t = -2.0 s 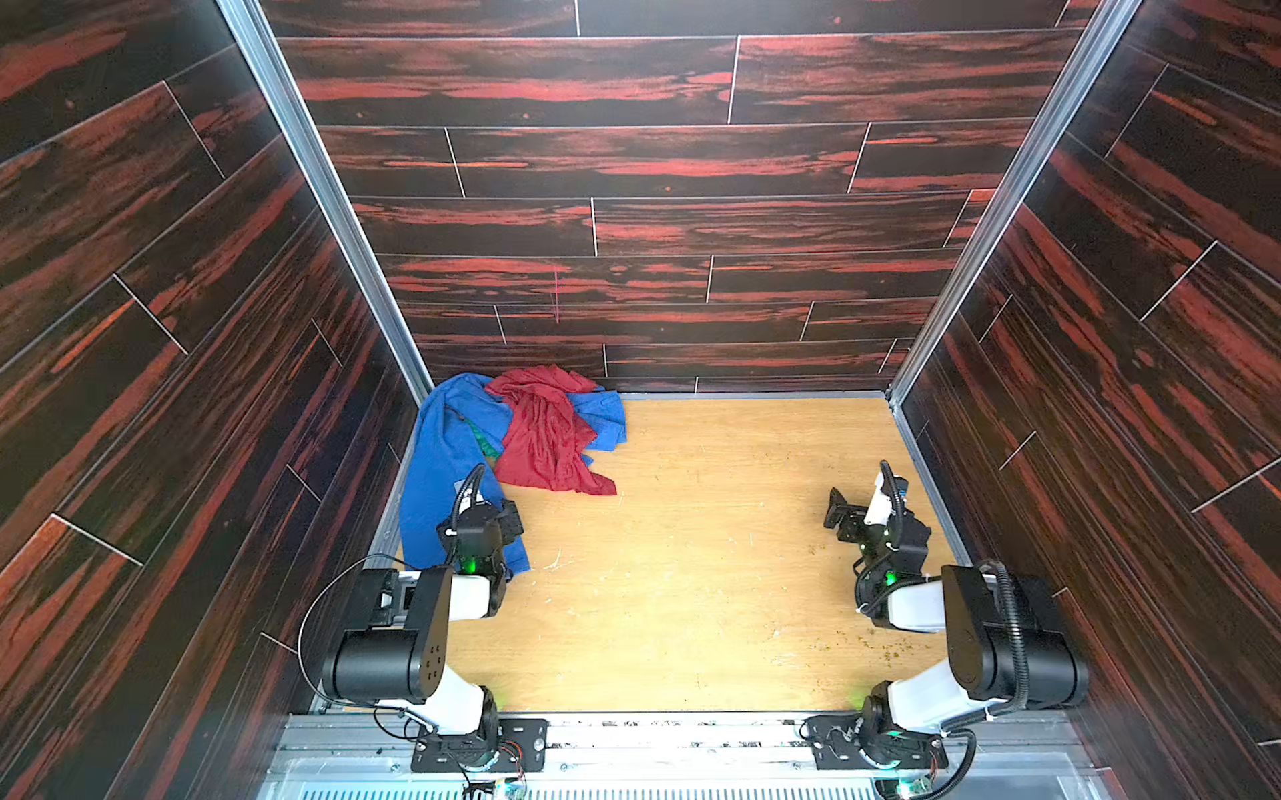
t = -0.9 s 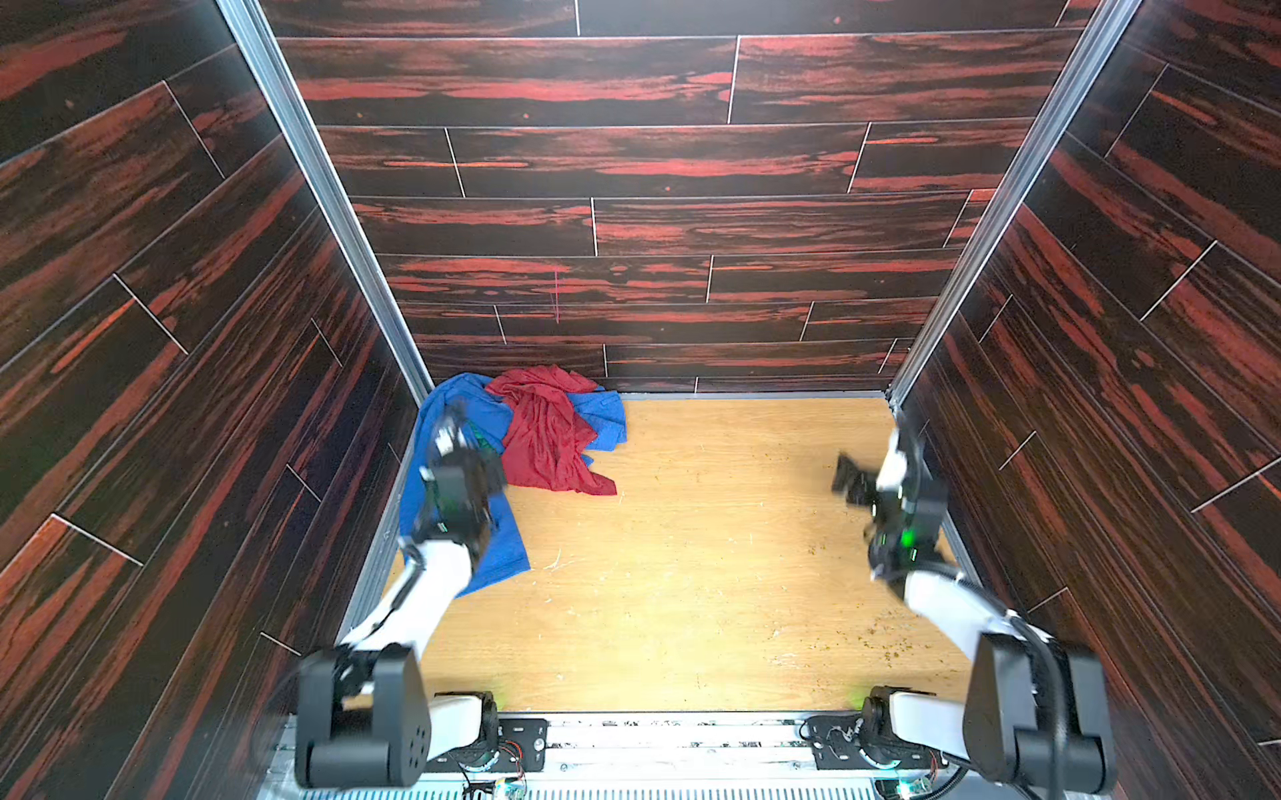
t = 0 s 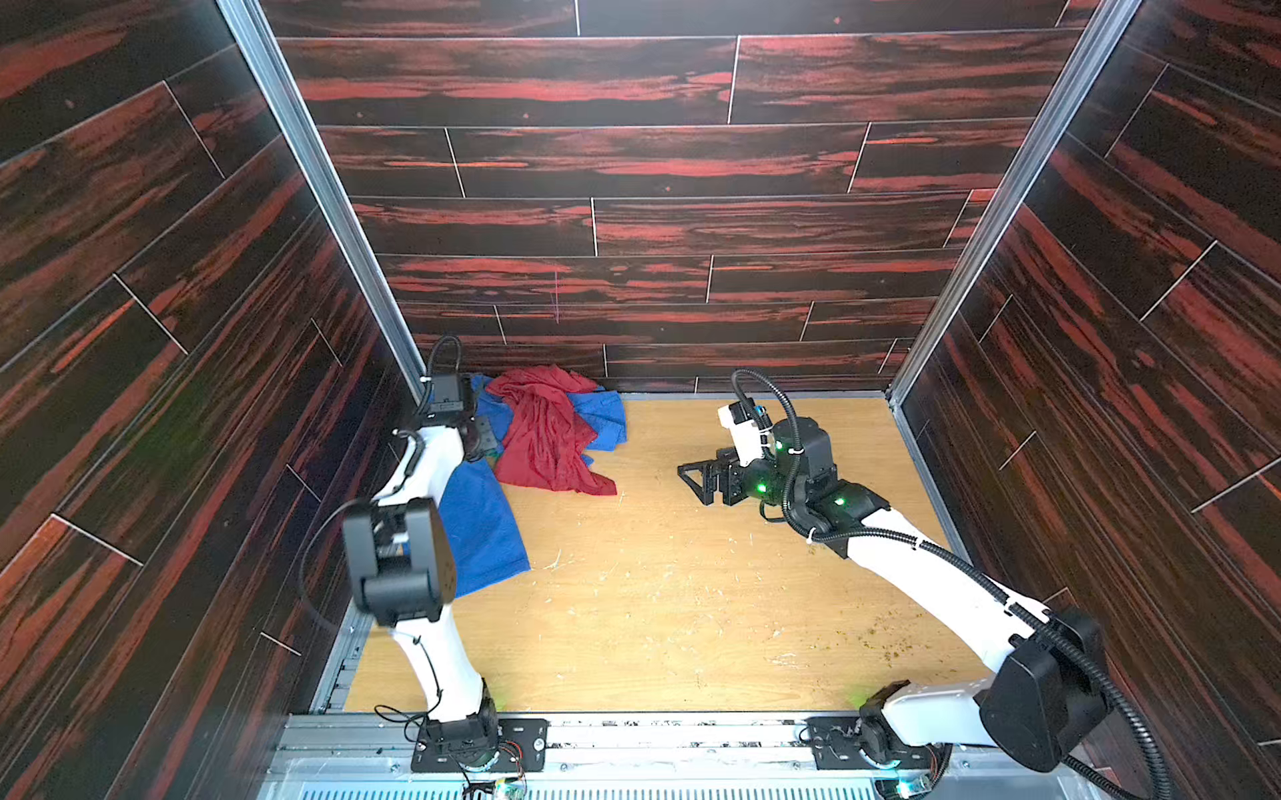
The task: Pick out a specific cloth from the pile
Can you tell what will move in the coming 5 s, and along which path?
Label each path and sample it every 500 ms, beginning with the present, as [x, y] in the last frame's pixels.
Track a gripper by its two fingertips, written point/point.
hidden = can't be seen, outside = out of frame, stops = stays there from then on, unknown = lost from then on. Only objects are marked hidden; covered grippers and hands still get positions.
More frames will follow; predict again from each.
green cloth: [484, 442] [484, 442] [484, 442] [484, 442] [484, 439] [478, 414] [497, 355] [684, 343] [819, 458] [767, 512] [767, 512]
left gripper: [458, 444]/[492, 442] [468, 454]/[498, 446] [476, 450]/[496, 444] [482, 448]/[492, 444] [481, 439]/[489, 437] [474, 384]/[482, 384] [503, 287]/[508, 293] [665, 247]/[669, 255] [725, 350]/[729, 358] [647, 476]/[675, 488] [602, 498]/[637, 506]
right gripper: [679, 470]/[705, 502] [683, 478]/[709, 510] [683, 484]/[707, 514] [680, 485]/[704, 515] [678, 482]/[702, 510] [676, 484]/[701, 512] [699, 483]/[719, 512] [764, 474]/[773, 508] [799, 494]/[805, 530] [791, 494]/[787, 522] [781, 524]/[779, 542]

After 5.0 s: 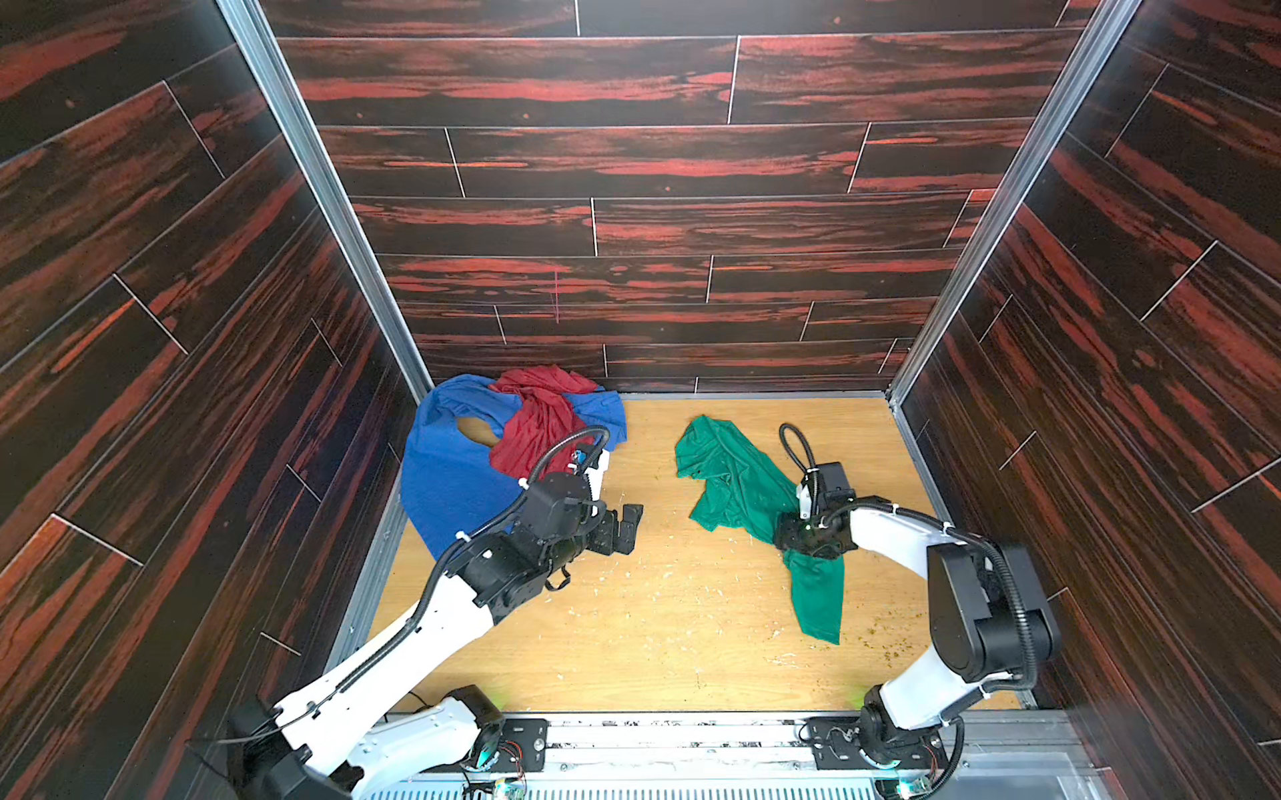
green cloth: [767, 512] [748, 489] [814, 461] [811, 489] [819, 502] [807, 506] [801, 508] [797, 510] [799, 510] [804, 507] [815, 502]
left gripper: [602, 498]/[637, 506] [599, 487]/[637, 491] [598, 482]/[636, 484] [595, 480]/[633, 482] [602, 484]/[640, 488] [611, 486]/[648, 490] stops
right gripper: [781, 524]/[779, 542] [790, 485]/[790, 495] [837, 408]/[837, 418] [818, 428]/[818, 438] [839, 458]/[839, 468] [813, 458]/[813, 470] [809, 498]/[805, 512] [799, 498]/[795, 519] [783, 494]/[781, 515] [787, 496]/[787, 511] [807, 492]/[807, 502]

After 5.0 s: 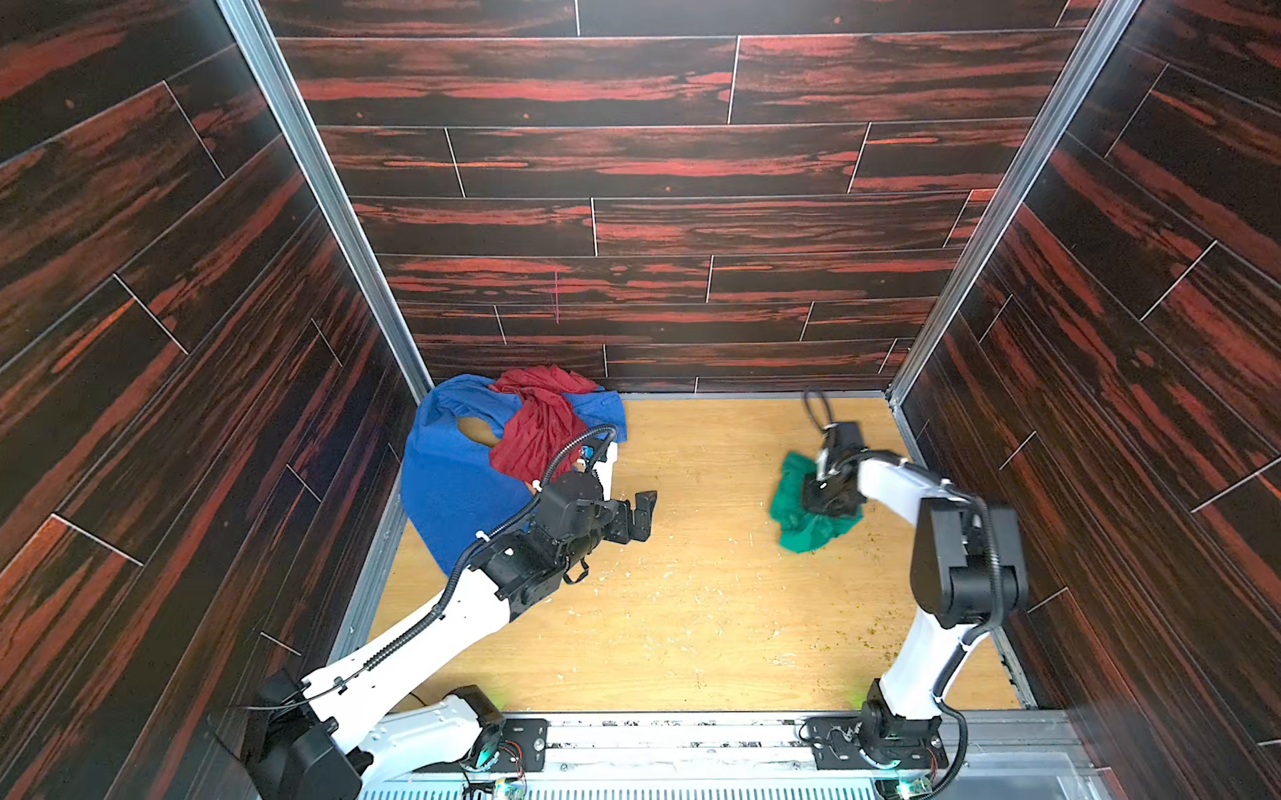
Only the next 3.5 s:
green cloth: [815, 502] [835, 406] [869, 422] [851, 438] stops
left gripper: [611, 486]/[650, 492] [611, 486]/[648, 492] [606, 486]/[647, 492] [607, 486]/[645, 492] [607, 486]/[645, 489] [559, 479]/[601, 479] [464, 533]/[534, 520] [445, 526]/[517, 505]
right gripper: [807, 492]/[807, 502] [855, 404]/[855, 414] [879, 400]/[879, 410] [850, 419]/[848, 431] [845, 429]/[839, 449] [857, 448]/[851, 469] [827, 519]/[884, 514] [831, 518]/[901, 508]

